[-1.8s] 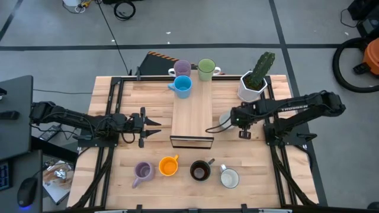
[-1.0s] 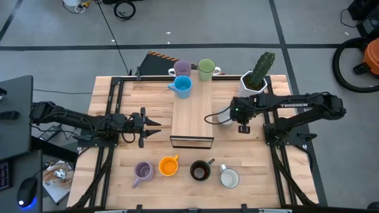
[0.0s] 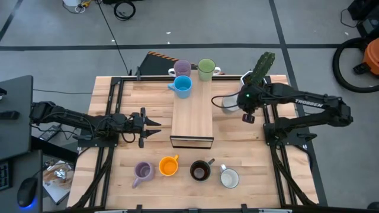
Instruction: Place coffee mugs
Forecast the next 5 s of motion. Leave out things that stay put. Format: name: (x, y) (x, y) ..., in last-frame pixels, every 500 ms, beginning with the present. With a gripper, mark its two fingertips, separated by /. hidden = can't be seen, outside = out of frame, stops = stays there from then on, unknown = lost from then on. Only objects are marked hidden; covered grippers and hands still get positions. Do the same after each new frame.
grey-green mug with white interior: (232, 103) (231, 93) (223, 87) (214, 88) (208, 87) (204, 87) stops
robot's right gripper: (241, 108)/(241, 107) (241, 96)/(241, 95) (234, 92)/(234, 90) (224, 93)/(224, 92) (216, 92)/(216, 91) (214, 90)/(214, 87) (213, 90)/(214, 84) (214, 90)/(215, 82) (214, 91)/(215, 80) (214, 90)/(215, 79) (211, 86)/(213, 76)

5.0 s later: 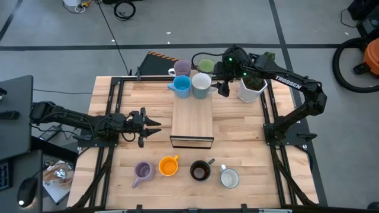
robot's left gripper: (161, 124)/(161, 129) (161, 124)/(161, 129) (161, 124)/(161, 129) (161, 123)/(161, 128) (161, 123)/(161, 128) (161, 123)/(161, 128) (162, 121)/(162, 126) (158, 142)/(156, 148) (147, 147)/(147, 152) (131, 175)/(134, 177) (135, 192)/(138, 195)
robot's right gripper: (211, 86)/(213, 76) (210, 86)/(211, 75) (213, 80)/(215, 69) (218, 73)/(220, 64) (213, 76)/(214, 69) (211, 76)/(212, 69) (217, 73)/(218, 66) (228, 75)/(231, 66) (228, 94)/(230, 86) (223, 105)/(225, 96) (221, 111)/(222, 102)

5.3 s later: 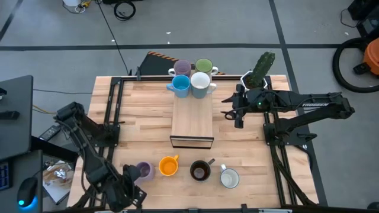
ribbed lavender mug: (144, 172) (144, 172) (144, 172) (144, 172) (144, 172) (145, 172) (147, 170) (145, 160) (145, 142) (148, 122) (159, 110)
robot's left gripper: (136, 194)/(139, 197) (134, 189)/(138, 191) (128, 187)/(135, 191) (127, 181)/(136, 186) (136, 180)/(143, 184) (139, 179)/(145, 182) (139, 176)/(141, 177) (137, 166)/(139, 167) (134, 147)/(135, 149) (137, 123)/(138, 125) (153, 112)/(153, 114)

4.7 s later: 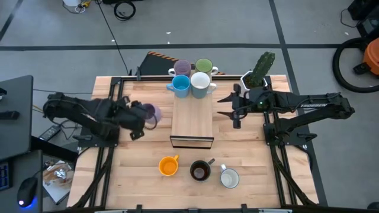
ribbed lavender mug: (150, 114) (165, 107) (173, 106) (176, 105) (179, 103) stops
robot's left gripper: (140, 116)/(141, 118) (157, 107)/(157, 109) (165, 104)/(164, 106) (170, 103)/(169, 105) (170, 101)/(170, 103) (171, 97)/(171, 102) (170, 94)/(170, 100) (171, 95)/(171, 101) (169, 90)/(169, 100) (167, 91)/(168, 100) (163, 113)/(163, 121)

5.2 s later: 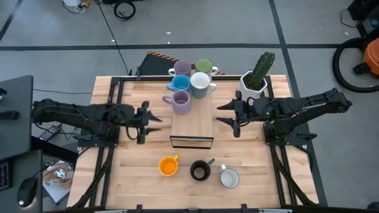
robot's left gripper: (163, 121)/(162, 129) (163, 133)/(162, 140) (162, 133)/(162, 140) (163, 128)/(163, 135) (162, 126)/(163, 133) (162, 125)/(163, 131) (162, 122)/(163, 129) (163, 116)/(164, 123) (165, 126)/(165, 133) stops
robot's right gripper: (216, 118)/(217, 109) (209, 122)/(210, 114) (199, 128)/(200, 120) (196, 126)/(197, 117) (193, 118)/(194, 110) (203, 126)/(205, 117) (222, 145)/(224, 137) (230, 159)/(231, 151) (226, 161)/(225, 153) (228, 164)/(224, 157) (235, 164)/(229, 159)

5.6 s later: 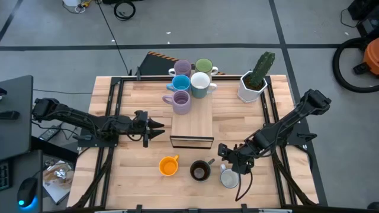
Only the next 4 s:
robot's right gripper: (229, 163)/(223, 160) (226, 166)/(221, 164) (223, 167)/(218, 165) (221, 165)/(219, 163) (222, 159)/(222, 159) (228, 159)/(226, 157) (222, 166)/(219, 163) (221, 167)/(219, 165) (229, 163)/(227, 160)

